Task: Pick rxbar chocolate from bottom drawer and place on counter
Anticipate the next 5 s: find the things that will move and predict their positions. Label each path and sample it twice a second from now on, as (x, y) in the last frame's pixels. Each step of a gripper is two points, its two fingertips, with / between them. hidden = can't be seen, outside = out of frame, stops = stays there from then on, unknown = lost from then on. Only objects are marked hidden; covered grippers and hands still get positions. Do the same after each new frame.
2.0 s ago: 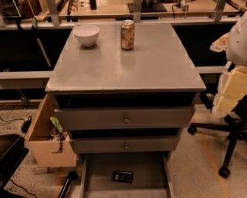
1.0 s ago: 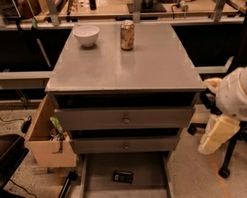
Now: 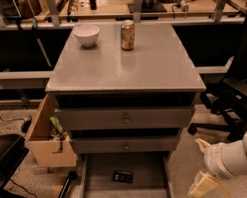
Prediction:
white gripper with yellow fingers: (196, 141)/(191, 196) (189, 142)/(182, 190) (182, 144)/(173, 184) (175, 149)/(165, 183) (171, 160)/(158, 193) (169, 156)/(156, 188) (165, 156)/(152, 188) (156, 160)/(148, 192) (152, 165)/(147, 196) (151, 165)/(146, 196) (145, 164)/(142, 196)

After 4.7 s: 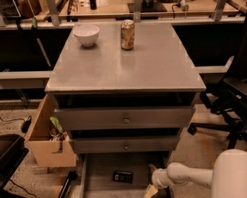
white gripper with yellow fingers: (150, 165)/(146, 196) (143, 164)/(140, 196) (135, 163)/(135, 194) (130, 162)/(131, 193) (129, 162)/(129, 194) (128, 162)/(128, 192) (127, 163)/(126, 189) (126, 165)/(125, 185) (124, 168)/(124, 178) stops

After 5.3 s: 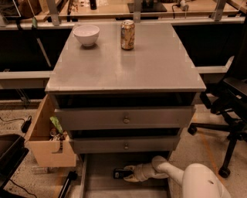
black rxbar chocolate bar: (123, 174) (132, 174) (140, 174) (142, 175) (143, 173) (147, 174) (154, 173) (173, 152) (193, 131) (192, 125) (190, 104)
white gripper with yellow fingers: (124, 168)/(124, 178) (133, 168)/(133, 179) (141, 168)/(141, 179) (144, 168)/(144, 180) (145, 166)/(145, 178) (148, 165)/(149, 179) (155, 163)/(157, 180) (175, 143)/(176, 160) (195, 123)/(194, 141) (194, 118)/(192, 134) (193, 97)/(191, 111)

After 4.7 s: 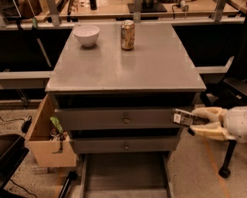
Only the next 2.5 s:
black rxbar chocolate bar: (191, 119) (189, 97) (182, 84) (175, 78) stops
white gripper with yellow fingers: (193, 112)/(191, 128) (194, 90)/(191, 103) (187, 76)/(184, 88) (179, 70)/(177, 81) stops

